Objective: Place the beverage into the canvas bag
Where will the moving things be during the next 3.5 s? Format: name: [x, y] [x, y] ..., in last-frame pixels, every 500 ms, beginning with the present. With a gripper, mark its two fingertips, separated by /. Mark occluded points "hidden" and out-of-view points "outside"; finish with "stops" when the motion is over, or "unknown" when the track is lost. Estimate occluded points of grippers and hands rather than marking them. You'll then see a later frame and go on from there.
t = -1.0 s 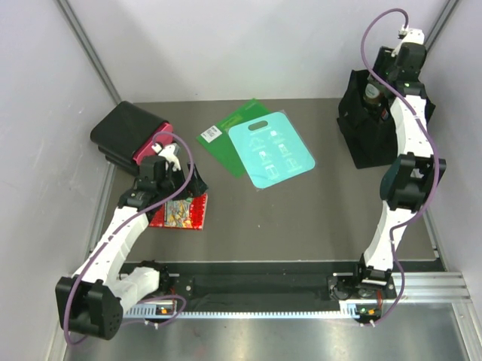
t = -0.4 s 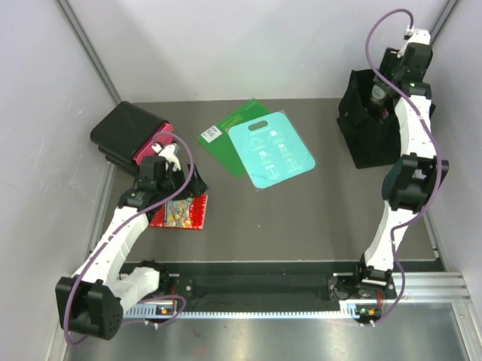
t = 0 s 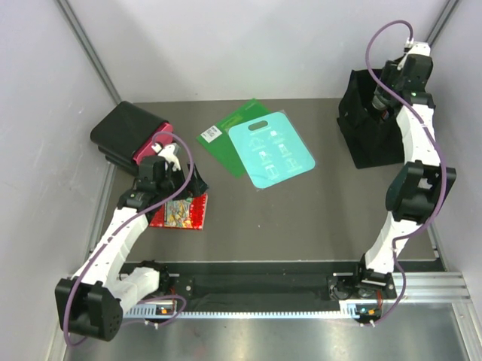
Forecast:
green glass bottle: [382, 99] [381, 100] [381, 102] [381, 112] [376, 110] [375, 109] hidden [375, 110]
robot's left gripper: [187, 189]/[208, 186] [187, 189]/[208, 186] [187, 189]/[208, 186] [187, 189]/[208, 186] [187, 189]/[208, 186] [187, 188]/[208, 186] [191, 154]/[212, 152] [194, 141]/[214, 144]
robot's right gripper: [382, 86]/[400, 89] [381, 90]/[398, 93] [381, 93]/[398, 96] [384, 92]/[399, 95] [389, 92]/[389, 92] [388, 82]/[388, 82] [310, 114]/[335, 112] [314, 141]/[339, 142]

